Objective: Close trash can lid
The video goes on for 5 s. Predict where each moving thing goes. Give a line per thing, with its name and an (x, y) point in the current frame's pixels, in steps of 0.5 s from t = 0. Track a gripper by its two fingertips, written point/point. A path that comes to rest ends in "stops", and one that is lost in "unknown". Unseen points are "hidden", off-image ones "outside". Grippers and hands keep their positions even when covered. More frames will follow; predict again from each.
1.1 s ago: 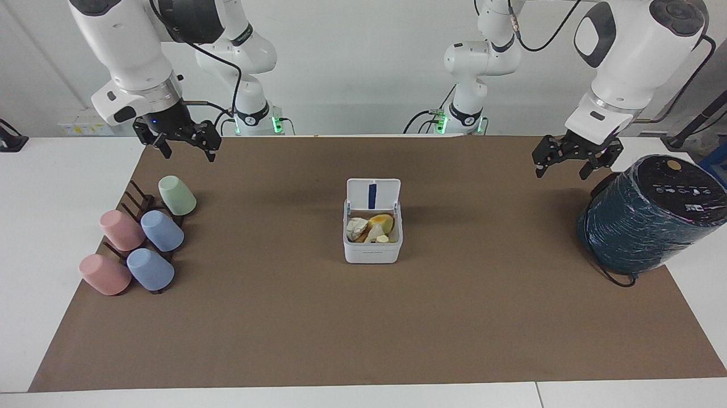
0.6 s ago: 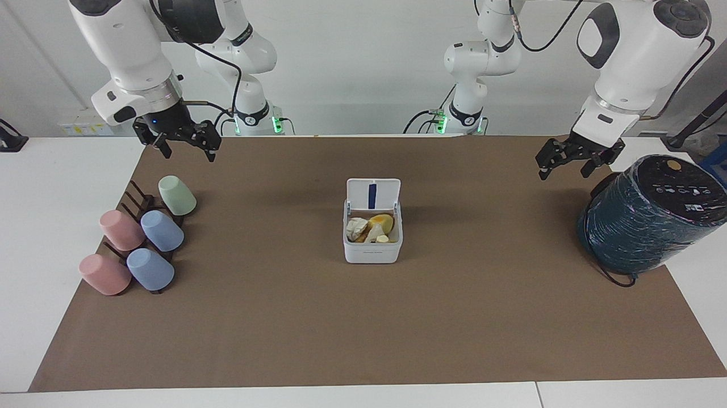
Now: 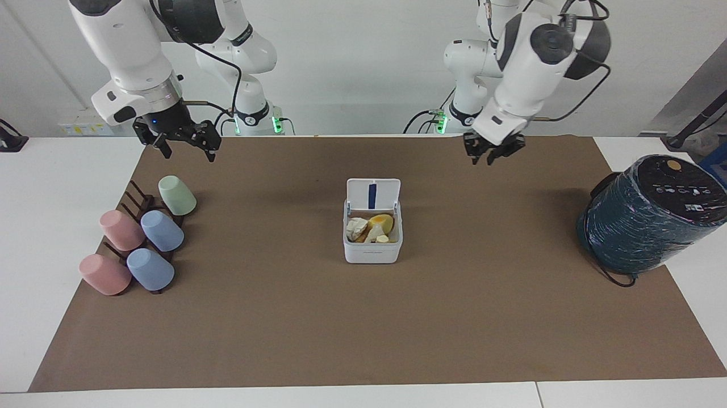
white trash can lid: (373, 194) (373, 194) (373, 194) (373, 202) (373, 217) stops
robot's left gripper: (480, 163)/(495, 163) (394, 145)/(405, 144) (379, 165)/(386, 166) (376, 204)/(381, 204) (385, 222)/(389, 222) (374, 226)/(378, 226) (369, 228)/(373, 228) (422, 222)/(428, 220) (520, 201)/(538, 200) (539, 191)/(575, 188) (540, 192)/(577, 190)

